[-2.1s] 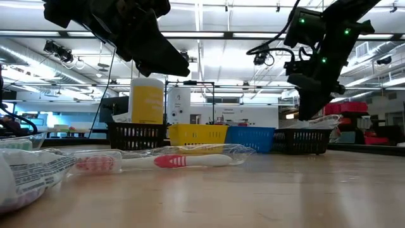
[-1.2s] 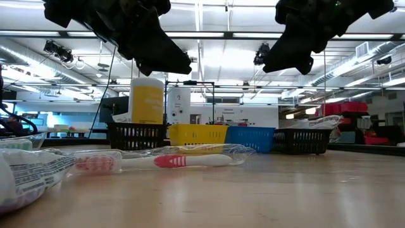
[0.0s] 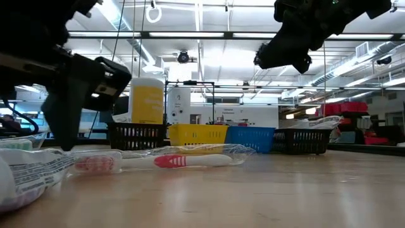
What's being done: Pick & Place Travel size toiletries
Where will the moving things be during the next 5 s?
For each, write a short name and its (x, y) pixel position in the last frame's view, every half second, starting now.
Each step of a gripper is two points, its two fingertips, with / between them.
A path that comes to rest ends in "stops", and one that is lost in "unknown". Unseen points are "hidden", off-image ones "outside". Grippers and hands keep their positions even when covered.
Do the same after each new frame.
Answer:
white toothpaste tube: (19, 180) (19, 180) (40, 182) (66, 186) (69, 192) (126, 182) (135, 181) (140, 180) (146, 179) (156, 170) (174, 131)
robot's left gripper: (64, 143)/outside (64, 133)/outside (52, 190)/outside (49, 186)/outside (90, 150)/(36, 158) (93, 151)/(48, 153) (131, 114)/(54, 104) (132, 131)/(31, 115) (118, 185)/(32, 195) (126, 192)/(108, 196) (159, 174)/(149, 177)
robot's right gripper: (260, 58)/(261, 66) (259, 55)/(259, 64) (259, 55)/(259, 64) (259, 55)/(259, 64) (259, 55)/(259, 64) (256, 52)/(257, 61) (246, 34)/(247, 45) (249, 60)/(250, 70) (260, 86)/(258, 92) (293, 110)/(284, 115) (318, 107)/(305, 116)

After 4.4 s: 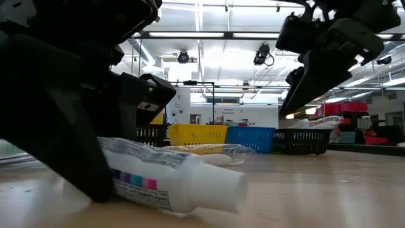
white toothpaste tube: (152, 177) (171, 139) (189, 101) (171, 110) (140, 92) (118, 105) (121, 116) hidden hidden hidden hidden
robot's left gripper: (128, 191)/(101, 198) (150, 182)/(137, 186) (190, 97)/(186, 97) (150, 120)/(150, 122) (136, 88)/(135, 90) (106, 102)/(105, 103) (106, 108)/(103, 111) (109, 104)/(103, 109) (124, 60)/(121, 62) (139, 26)/(136, 21) (148, 23)/(144, 18)
robot's right gripper: (290, 111)/(282, 116) (305, 107)/(294, 114) (332, 103)/(316, 111) (315, 98)/(305, 107) (315, 97)/(305, 106) (313, 95)/(303, 104) (313, 95)/(303, 104) (313, 95)/(303, 104) (313, 95)/(303, 104) (356, 80)/(329, 96) outside

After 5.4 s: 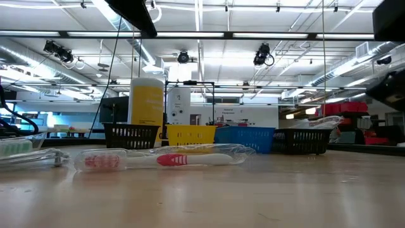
small toiletry in clear wrapper: (137, 153) (137, 153) (137, 153) (137, 153) (137, 153) (138, 152) (139, 151) (189, 114) (209, 92) (214, 85) (214, 86)
robot's left gripper: (154, 33)/(150, 28) (163, 62)/(161, 59) (174, 66)/(173, 62) (185, 58)/(185, 53) (165, 111)/(169, 111) (144, 152)/(147, 153) (142, 159)/(143, 159) (190, 117)/(191, 117) (212, 95)/(213, 95) (218, 86)/(220, 85) (219, 89)/(220, 88)
robot's right gripper: outside outside outside (392, 112)/(356, 114) (296, 81)/(288, 85) (284, 85)/(279, 87) (283, 83)/(277, 87) (248, 100)/(250, 103) (231, 78)/(229, 83) (229, 80)/(228, 81) (230, 83)/(230, 84)

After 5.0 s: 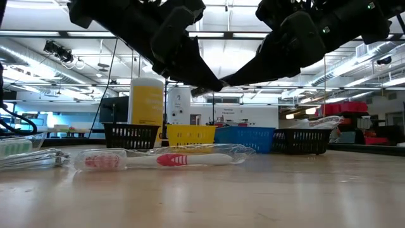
wrapped red and white toothbrush: (162, 159) (162, 159) (162, 159) (162, 159) (162, 159) (161, 158) (164, 155) (176, 147) (192, 136) (205, 130) (208, 144)
small toiletry in clear wrapper: (214, 86) (225, 99) (239, 102) (248, 123) hidden hidden hidden hidden hidden hidden hidden
robot's left gripper: (219, 89)/(220, 88) (217, 90)/(222, 89) (217, 91)/(222, 89) (217, 91)/(222, 89) (216, 98)/(219, 92) (159, 131)/(155, 126) (131, 160)/(123, 158) (148, 150)/(147, 151) (168, 142)/(167, 142) (185, 126)/(185, 126) (198, 113)/(198, 113)
robot's right gripper: (230, 83)/(230, 84) (237, 96)/(237, 95) (245, 99)/(248, 98) (250, 122)/(253, 121) (244, 124)/(250, 123) (213, 86)/(215, 87) (218, 79)/(214, 83) (219, 90)/(211, 95) (212, 122)/(209, 123) stops

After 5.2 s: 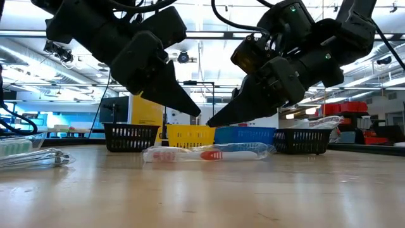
wrapped red and white toothbrush: (208, 153) (210, 153) (211, 153) (224, 145) (270, 118) (305, 107) (308, 118) (311, 120) stops
robot's left gripper: (198, 113)/(198, 113) (185, 131)/(187, 132) (186, 128)/(189, 129) (188, 126)/(190, 127) (189, 122)/(192, 124) (193, 117)/(196, 119) stops
robot's right gripper: (211, 124)/(209, 125) (217, 137)/(214, 139) (228, 159)/(224, 158) (233, 168)/(232, 167) (285, 104)/(285, 104) (307, 110)/(308, 109) (305, 120)/(307, 120) (296, 108)/(298, 108) (281, 103)/(283, 103) (300, 68)/(296, 73) outside

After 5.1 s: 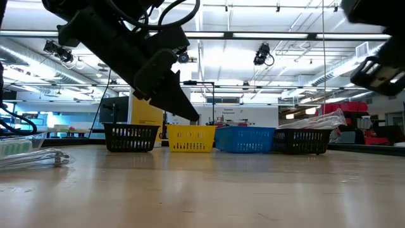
robot's left gripper: (194, 118)/(197, 119) (204, 109)/(208, 110) (230, 83)/(235, 81) stops

